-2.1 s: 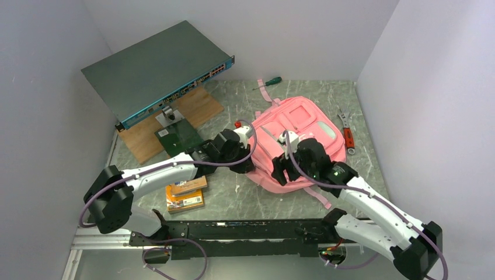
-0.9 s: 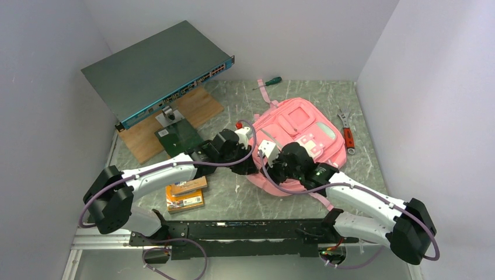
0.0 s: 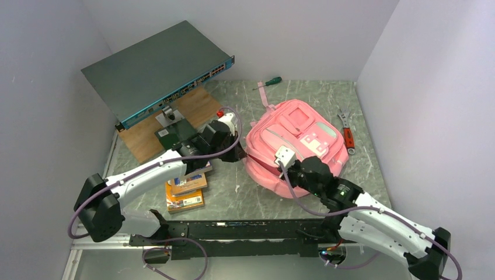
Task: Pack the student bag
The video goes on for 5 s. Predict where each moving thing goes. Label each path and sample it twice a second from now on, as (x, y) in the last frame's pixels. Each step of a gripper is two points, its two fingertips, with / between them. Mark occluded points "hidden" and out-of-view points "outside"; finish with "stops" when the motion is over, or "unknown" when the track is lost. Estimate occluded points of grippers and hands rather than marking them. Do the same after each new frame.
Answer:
pink backpack: (297, 148) (299, 149) (296, 150) (301, 150) (302, 152) (306, 154) (307, 149) (315, 144) stops
robot's left gripper: (243, 154)/(244, 154) (247, 143)/(248, 143) (245, 133)/(246, 133) (255, 131)/(255, 131) (261, 125)/(261, 125) (267, 126)/(268, 126) (223, 116)/(240, 117) (197, 130)/(217, 134) (170, 134)/(193, 139) (163, 145)/(186, 150) (164, 147)/(187, 152)
robot's right gripper: (279, 167)/(280, 167) (291, 165)/(291, 165) (298, 164)/(298, 164) (298, 161)/(299, 161) (302, 157)/(303, 157) (301, 155)/(301, 154) (291, 151)/(292, 151) (300, 159)/(307, 152) (241, 139)/(259, 135) (212, 142)/(222, 151) (204, 146)/(208, 150)

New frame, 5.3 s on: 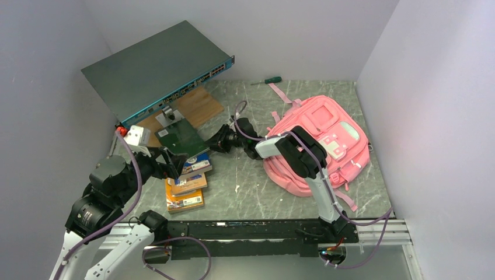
pink backpack: (316, 145) (316, 145) (316, 145) (316, 145) (316, 145) (316, 145) (316, 145) (314, 145) (310, 145) (307, 145) (303, 147)
dark green book: (182, 140) (202, 141) (217, 141) (221, 143) (224, 147) (215, 154) (206, 162) (217, 164) (242, 165) (266, 163) (288, 151)
robot's left gripper: (165, 148)/(188, 153) (173, 152)/(195, 153) (193, 166)/(205, 153) (208, 151)/(210, 137) (211, 146)/(211, 146) (194, 151)/(195, 150) (197, 158)/(199, 157) (205, 160)/(206, 160) (232, 159)/(233, 158) (257, 159)/(257, 158) (280, 143)/(281, 142)
robot's right gripper: (203, 145)/(205, 147) (222, 142)/(222, 143) (243, 144)/(243, 144) (250, 147)/(250, 148) (253, 155)/(254, 158) (266, 164)/(279, 160) (283, 168)/(291, 163) (286, 166)/(286, 166) (290, 139)/(290, 138) (289, 133)/(289, 133) (289, 126)/(289, 126)

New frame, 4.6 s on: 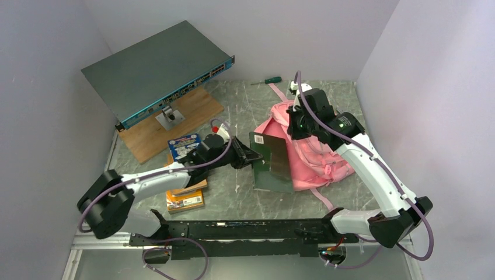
dark green book: (271, 162) (292, 147) hidden hidden hidden hidden hidden hidden hidden hidden hidden
robot's left gripper: (260, 156)/(261, 155) (286, 140)/(287, 139) (295, 132)/(296, 131) (298, 134)/(299, 133) (307, 131)/(309, 131) (306, 135)/(309, 133) (288, 140)/(303, 130) (269, 159)/(284, 155) (240, 155)/(255, 159) (187, 147)/(206, 152) (173, 154)/(193, 157)
robot's right gripper: (289, 131)/(289, 131) (289, 126)/(289, 126) (290, 123)/(290, 123) (291, 122)/(291, 122) (293, 120)/(293, 120) (296, 120)/(296, 120) (297, 120)/(298, 120) (295, 127)/(298, 127) (275, 147)/(285, 147) (220, 158)/(234, 160) (201, 160)/(214, 167)

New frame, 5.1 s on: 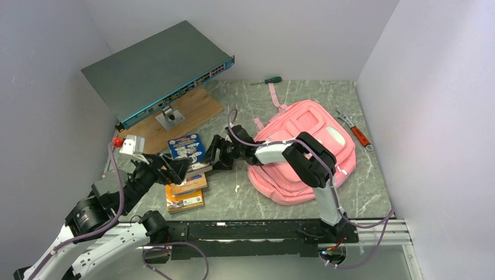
blue illustrated book: (190, 155) (191, 152) (224, 135) (241, 127) (242, 126) (243, 125) (240, 129) (224, 137) (199, 147) (196, 151) (202, 154)
robot's left gripper: (172, 154)/(192, 157) (172, 154)/(192, 157) (191, 154)/(211, 153) (216, 145)/(226, 139) (221, 143)/(230, 137) (227, 137)/(234, 132) (230, 133)/(231, 132) (207, 142)/(210, 141) (190, 152)/(193, 151) (192, 154)/(196, 153) (196, 155)/(199, 154)
robot's right gripper: (201, 161)/(212, 168) (203, 161)/(205, 163) (240, 142)/(241, 145) (261, 140)/(262, 141) (262, 140)/(262, 142) (264, 136)/(263, 138) (263, 142)/(263, 144) (267, 148)/(276, 148) (264, 176)/(271, 171) (263, 175)/(269, 171) (263, 173)/(264, 173)

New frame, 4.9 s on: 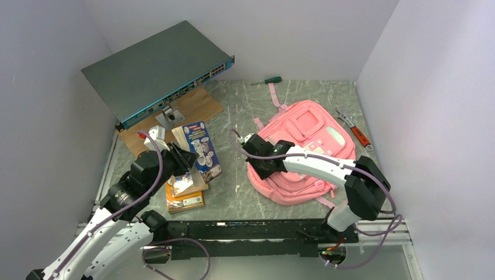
blue illustrated book: (198, 152) (220, 159) (255, 168) (283, 157) hidden hidden hidden (299, 152) hidden hidden hidden
robot's left gripper: (194, 155)/(197, 154) (213, 160)/(216, 159) (246, 168)/(248, 167) (274, 160)/(276, 158) (292, 149)/(294, 147) (299, 139)/(301, 137) (296, 149)/(303, 141) (289, 156)/(300, 144) (300, 147)/(306, 141) (282, 156)/(298, 147) (255, 154)/(270, 153)
robot's right gripper: (263, 174)/(263, 174) (274, 151)/(274, 151) (279, 138)/(279, 138) (279, 134)/(279, 134) (279, 132)/(279, 132) (280, 129)/(280, 129) (283, 128)/(283, 128) (284, 127)/(285, 127) (287, 122)/(288, 122) (288, 126)/(288, 126) (289, 131)/(292, 131)

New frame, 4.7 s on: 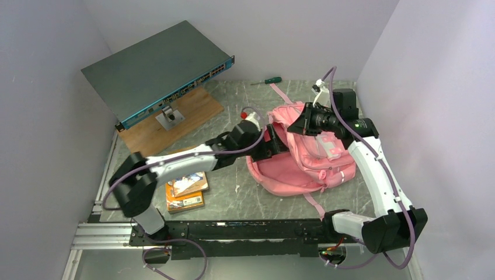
orange Othello book: (188, 171) (188, 171) (188, 171) (188, 171) (191, 168) (216, 148) (241, 128) (244, 141) (224, 137) (207, 140) (204, 149)
robot's left gripper: (272, 156)/(288, 150) (225, 157)/(240, 159) (180, 146)/(198, 151) (160, 156)/(179, 160) (158, 157)/(178, 160) (176, 155)/(197, 159) (197, 144)/(216, 145) (221, 142)/(227, 141) (227, 146)/(227, 146) (197, 145)/(197, 145) (200, 155)/(200, 155)
robot's right gripper: (289, 129)/(289, 129) (283, 140)/(289, 140) (221, 166)/(232, 166) (199, 178)/(210, 180) (197, 179)/(200, 180) (211, 166)/(211, 167) (256, 144)/(256, 144) (262, 156)/(262, 156) (256, 159)/(257, 159) (256, 166)/(265, 164) (257, 162)/(264, 159)

